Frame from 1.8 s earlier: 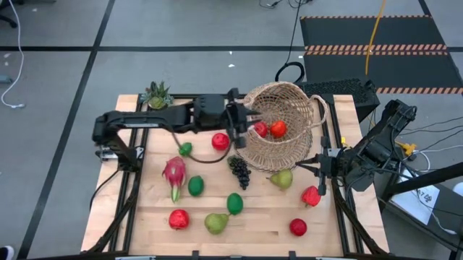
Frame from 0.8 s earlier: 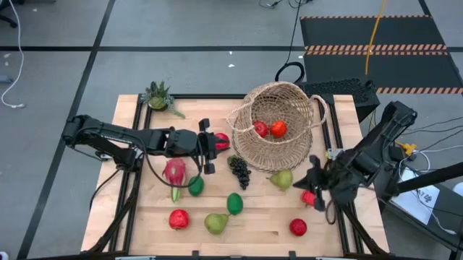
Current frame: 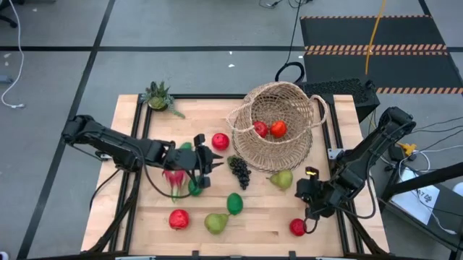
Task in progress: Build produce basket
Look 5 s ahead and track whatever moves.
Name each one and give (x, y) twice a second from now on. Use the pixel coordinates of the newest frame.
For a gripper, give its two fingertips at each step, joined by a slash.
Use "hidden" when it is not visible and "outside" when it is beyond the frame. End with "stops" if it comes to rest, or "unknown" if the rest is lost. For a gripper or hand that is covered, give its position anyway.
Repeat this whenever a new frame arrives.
robot's left gripper: (223, 158)/(224, 163) (215, 181)/(215, 186) (189, 231)/(188, 237) (179, 241)/(182, 244) (173, 234)/(180, 237) (172, 226)/(178, 229) (179, 220)/(182, 224) (182, 203)/(188, 214) (179, 202)/(188, 218) (175, 205)/(184, 222) (173, 200)/(183, 215)
robot's right gripper: (295, 196)/(295, 195) (286, 197)/(286, 197) stops

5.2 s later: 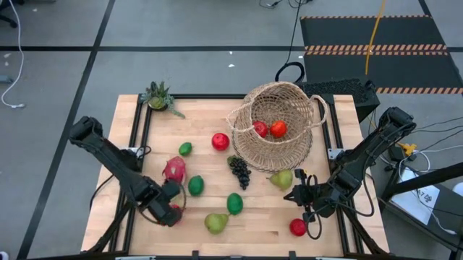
red pomegranate: (172, 214) (172, 216) (173, 215) (178, 209) (178, 207) (180, 208) (197, 200) (223, 186) (245, 187) (252, 187) (255, 181)
robot's left gripper: (164, 200)/(175, 216) (147, 214)/(159, 229) (156, 222)/(169, 235) (170, 203)/(178, 220) (175, 197)/(181, 216) (176, 199)/(181, 216) (201, 196)/(200, 215) (230, 177)/(224, 190) (254, 183)/(247, 193) (259, 182)/(252, 193) (264, 175)/(256, 188)
robot's right gripper: (284, 199)/(284, 198) (283, 199)/(283, 199) (282, 200)/(282, 199) (282, 200)/(282, 200) (282, 200)/(282, 200) (282, 200)/(282, 200) (282, 200)/(282, 200) (272, 190)/(272, 189) (264, 198)/(262, 189) (269, 199)/(263, 176) (266, 192)/(261, 169)

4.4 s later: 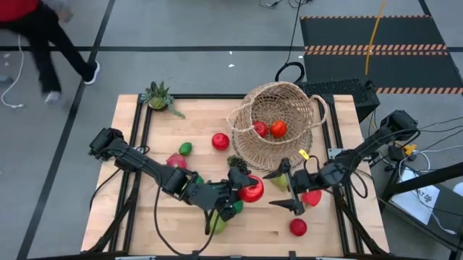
red pomegranate: (251, 188) (254, 182) (258, 176) (261, 172) (263, 173) (262, 173) (265, 158) (271, 134) (275, 116) (272, 118) (276, 114)
robot's left gripper: (258, 182)/(251, 194) (264, 177)/(256, 190) (266, 169)/(258, 182) (269, 165)/(261, 177) (271, 162)/(263, 176) (265, 153)/(259, 168) (240, 124)/(241, 145) (238, 112)/(242, 133) (240, 116)/(244, 137) (244, 117)/(248, 139) (263, 109)/(264, 128)
robot's right gripper: (269, 201)/(263, 178) (266, 194)/(261, 170) (264, 186)/(259, 164) (265, 184)/(259, 161) (266, 184)/(259, 162) (266, 184)/(259, 162) (269, 171)/(266, 149) (271, 126)/(282, 110) (269, 124)/(281, 110) (267, 126)/(278, 110) (272, 122)/(282, 105)

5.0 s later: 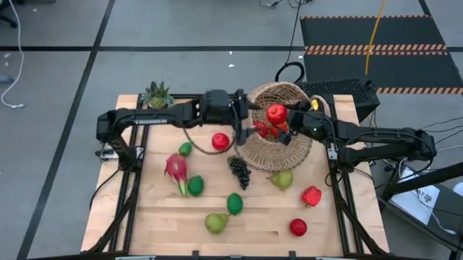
red pomegranate: (276, 114) (276, 114) (276, 114) (276, 114) (276, 113) (276, 113) (274, 114) (285, 127) (289, 135) stops
red apple: (260, 129) (260, 129) (260, 129) (260, 129) (260, 129) (260, 129) (260, 129) hidden hidden (252, 120) (253, 120)
robot's left gripper: (263, 109)/(264, 128) (271, 113)/(271, 113) (275, 113)/(275, 114) (273, 111)/(273, 112) (269, 108)/(269, 109) (267, 106)/(267, 106) (278, 116)/(278, 116) (271, 107)/(271, 108) (271, 110)/(271, 111) (256, 115)/(256, 116) (248, 150)/(248, 150)
robot's right gripper: (272, 122)/(282, 105) (272, 122)/(282, 105) (271, 122)/(282, 105) (271, 123)/(282, 105) (271, 122)/(281, 104) (270, 121)/(281, 104) (269, 122)/(280, 104) (269, 122)/(279, 104) (270, 125)/(280, 107) (272, 135)/(281, 115) (272, 159)/(275, 142)

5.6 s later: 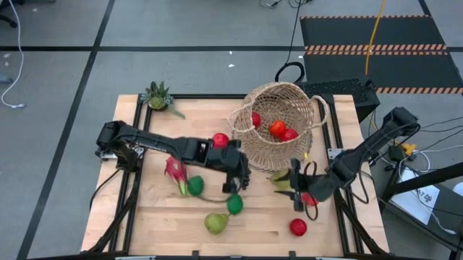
round red fruit: (221, 142) (221, 142) (221, 142) (221, 142) (221, 142) (221, 142) (221, 142) (221, 142) (227, 151) (240, 166) (240, 179)
robot's left gripper: (249, 172)/(248, 173) (234, 179)/(234, 180) (216, 149)/(217, 152) (215, 136)/(219, 147) (214, 130)/(223, 144) (214, 131)/(224, 143) (215, 135)/(224, 147) (217, 135)/(226, 147) (225, 144)/(231, 155) (240, 157)/(238, 176) (240, 169)/(237, 190)
robot's right gripper: (274, 191)/(274, 182) (272, 205)/(272, 199) (270, 208)/(270, 202) (267, 199)/(267, 193) (265, 195)/(265, 189) (265, 195)/(265, 189) (265, 195)/(265, 189) (265, 195)/(265, 189) (265, 195)/(265, 189) (261, 199)/(261, 189) (259, 194)/(261, 174)

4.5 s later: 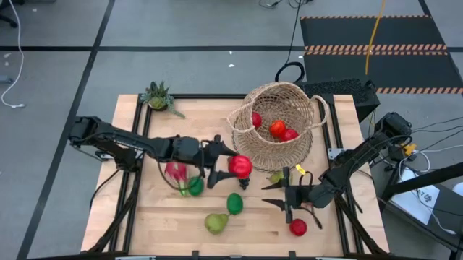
round red fruit: (240, 166) (240, 179) (243, 178) (246, 178) stops
robot's left gripper: (240, 157)/(238, 176) (240, 169)/(237, 190) (241, 166)/(239, 188) (246, 167)/(244, 189) (246, 167)/(244, 189) (246, 168)/(244, 190) (246, 168)/(244, 190) (246, 169)/(244, 191) (246, 169)/(244, 191) (246, 169)/(244, 191) (237, 158)/(237, 183)
robot's right gripper: (261, 199)/(261, 189) (259, 194)/(261, 174) (258, 190)/(259, 178) (258, 189)/(259, 178) (258, 186)/(259, 180) (258, 183)/(258, 183) (258, 185)/(259, 179) (258, 183)/(258, 180) (258, 185)/(258, 182) (257, 183)/(257, 183) (259, 181)/(259, 181)

